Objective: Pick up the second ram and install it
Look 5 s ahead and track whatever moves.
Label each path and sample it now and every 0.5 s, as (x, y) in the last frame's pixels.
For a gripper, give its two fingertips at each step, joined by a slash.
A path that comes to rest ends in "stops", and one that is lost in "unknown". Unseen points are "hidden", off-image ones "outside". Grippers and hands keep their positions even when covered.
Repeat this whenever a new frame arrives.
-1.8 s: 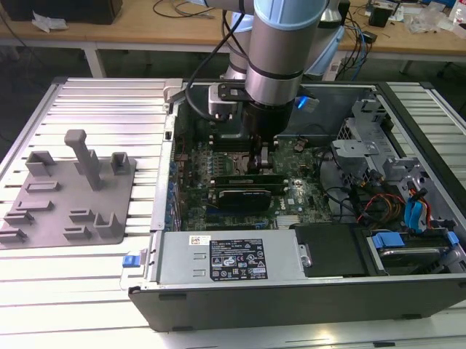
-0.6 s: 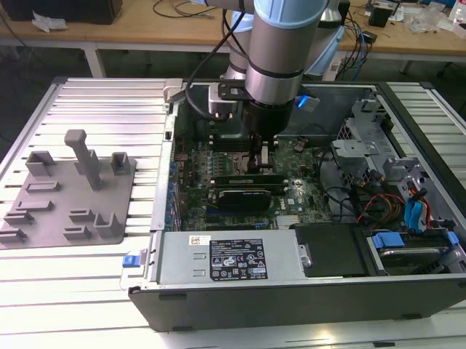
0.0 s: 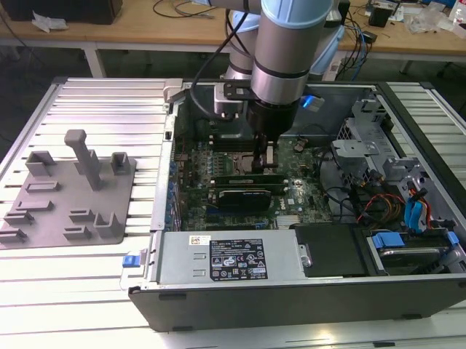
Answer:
gripper: (254, 180)/(254, 180) (258, 180)/(258, 180) (261, 180)/(261, 180) (265, 180)/(265, 180) (270, 180)/(270, 180) (273, 182)/(273, 182) stops

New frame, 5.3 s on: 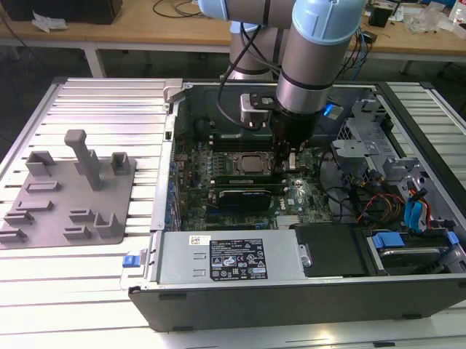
gripper: (273, 185)/(273, 185) (273, 182)/(273, 182) (274, 180)/(274, 180) (273, 180)/(273, 180) (265, 181)/(265, 181) (252, 181)/(252, 181) (240, 181)/(240, 181) (232, 183)/(232, 183) stops

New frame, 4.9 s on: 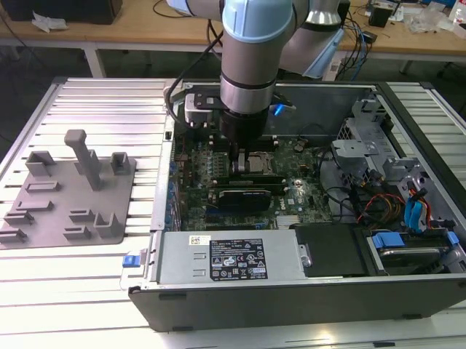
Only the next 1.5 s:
gripper: (232, 185)/(232, 185) (232, 183)/(232, 183) (233, 176)/(233, 176) (244, 176)/(244, 176)

